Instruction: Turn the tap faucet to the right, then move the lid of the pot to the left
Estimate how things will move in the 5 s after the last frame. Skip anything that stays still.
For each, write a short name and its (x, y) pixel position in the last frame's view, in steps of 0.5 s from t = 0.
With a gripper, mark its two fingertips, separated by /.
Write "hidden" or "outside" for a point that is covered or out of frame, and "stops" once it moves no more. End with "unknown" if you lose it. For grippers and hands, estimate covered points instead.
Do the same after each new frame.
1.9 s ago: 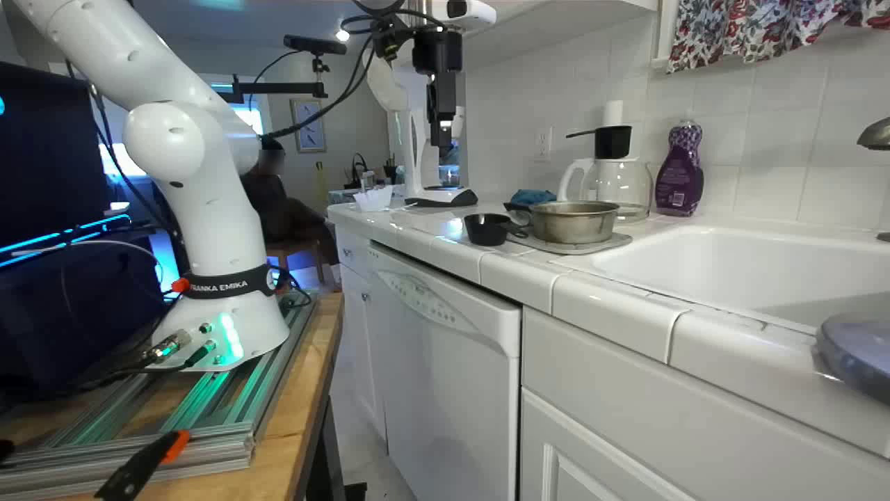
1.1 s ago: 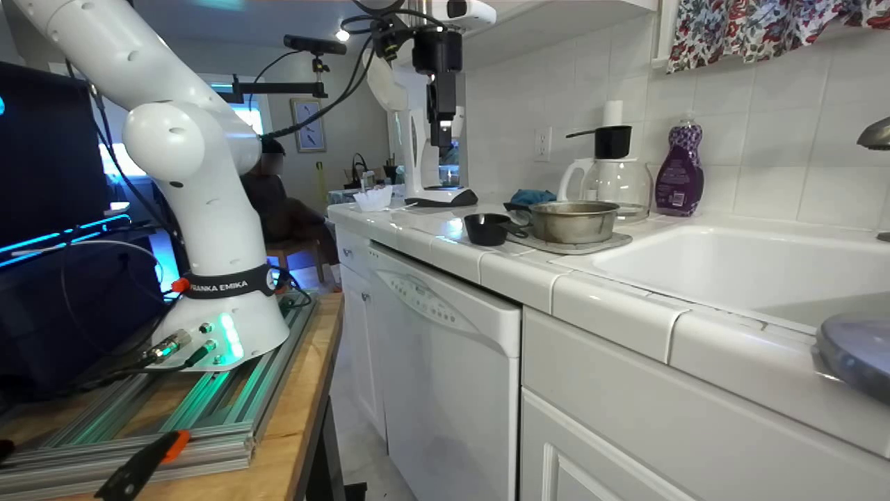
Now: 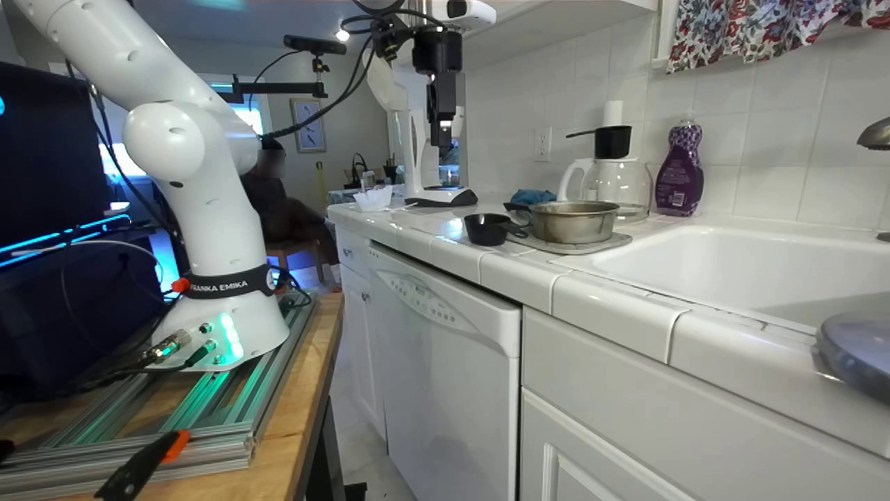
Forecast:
gripper: (445, 147)/(439, 146) (445, 147)/(439, 146) (445, 147)/(439, 146) (446, 146)/(440, 146) (490, 97)/(482, 103) (630, 10)/(595, 32) outside outside outside outside/(817, 19) outside/(843, 20)

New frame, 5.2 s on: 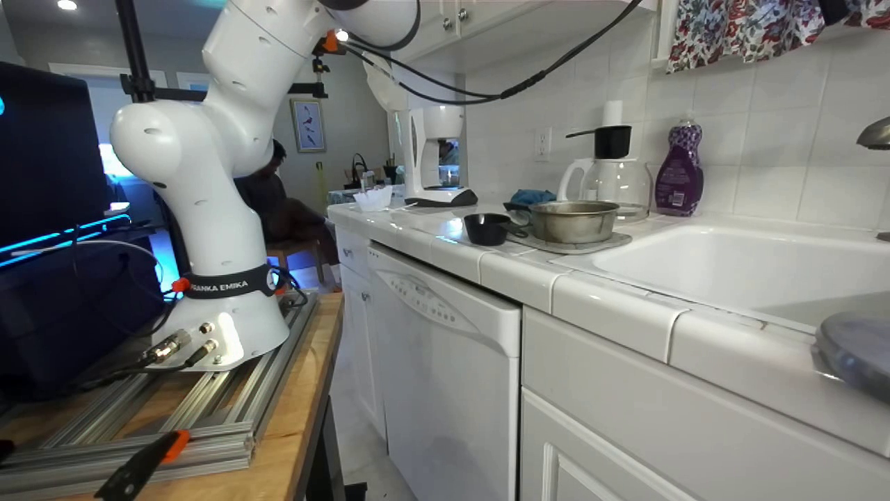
gripper: outside/(844, 20) outside/(838, 73) outside/(836, 136) outside/(842, 127) outside/(844, 129) outside/(834, 142) outside/(846, 137) outside/(869, 142) outside/(874, 137) outside outside

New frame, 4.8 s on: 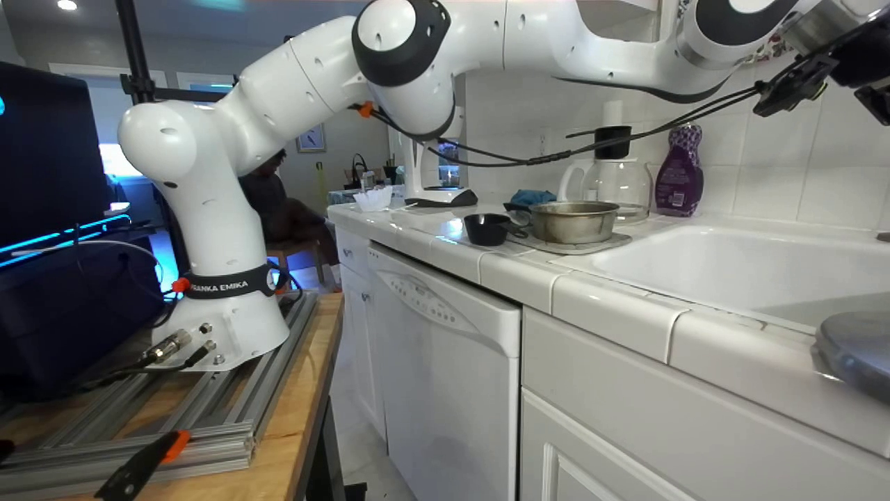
gripper: outside outside (876, 149)/(823, 159) outside/(845, 162) outside outside outside outside outside outside (886, 122)/(885, 122)

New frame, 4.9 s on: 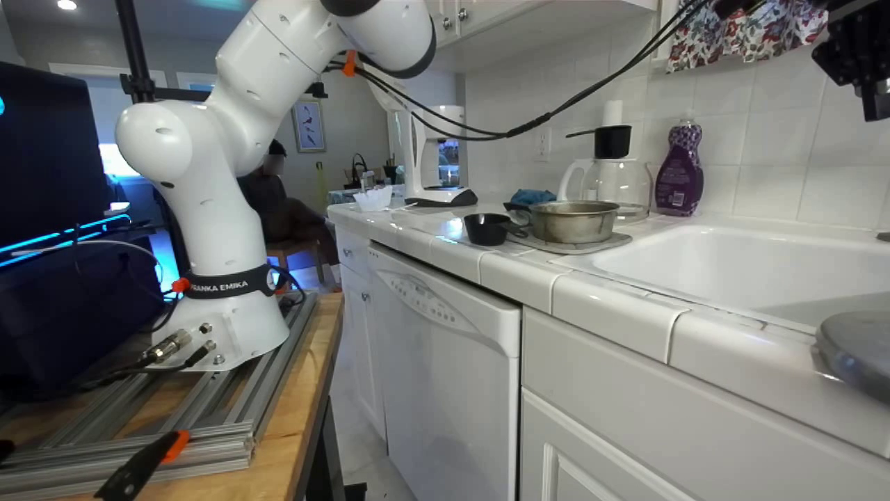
gripper: (887, 118)/(886, 118) (881, 193)/(880, 193) outside outside outside outside outside outside outside outside outside

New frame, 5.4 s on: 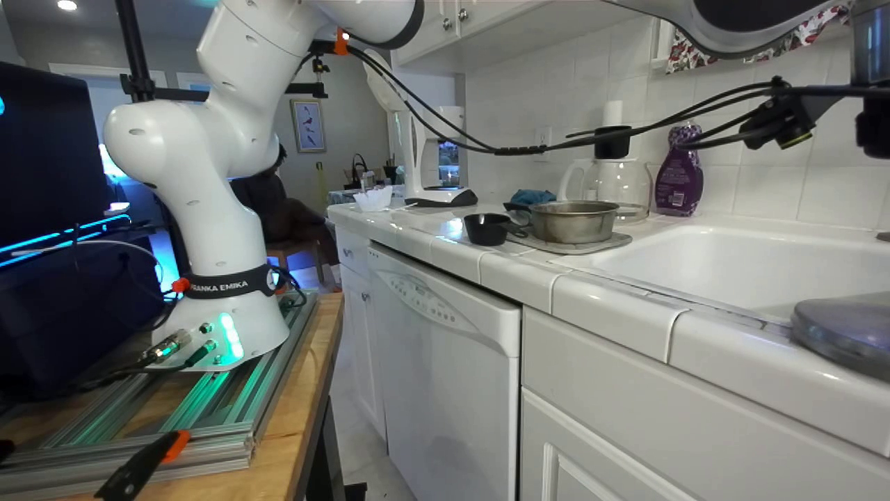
silver pot lid: (869, 337) (859, 306) (818, 201) (796, 153) (801, 158) (787, 164) (762, 172) (736, 179) (718, 188) (700, 198) (686, 208)
gripper: outside outside (812, 173)/(800, 171) (803, 127)/(787, 128) (804, 132)/(787, 134) (780, 162)/(763, 163) (746, 163)/(731, 165) (736, 168)/(721, 170) (728, 182)/(713, 183) (705, 193)/(692, 193) (687, 194)/(674, 195)

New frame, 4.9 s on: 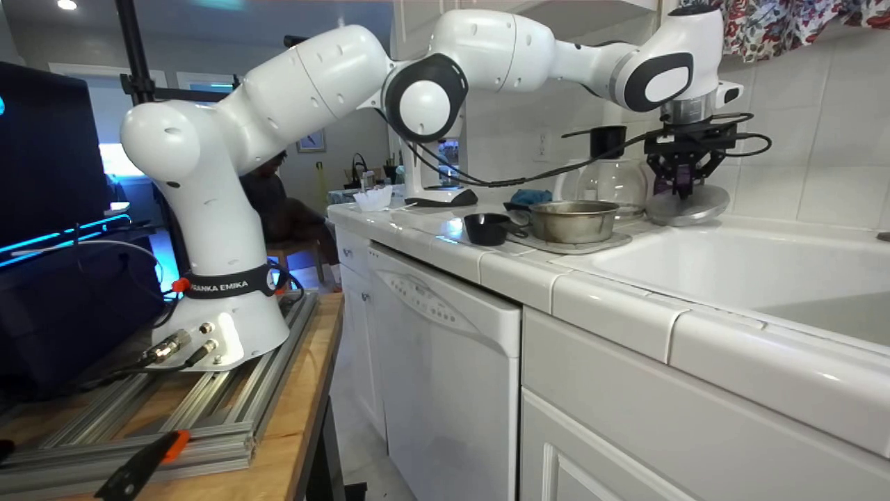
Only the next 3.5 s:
gripper: (689, 194)/(676, 194) (692, 194)/(664, 195) (714, 170)/(665, 173) (758, 136)/(703, 144) (741, 108)/(698, 118) (740, 109)/(699, 118) (791, 92)/(751, 106) (785, 73)/(755, 88)

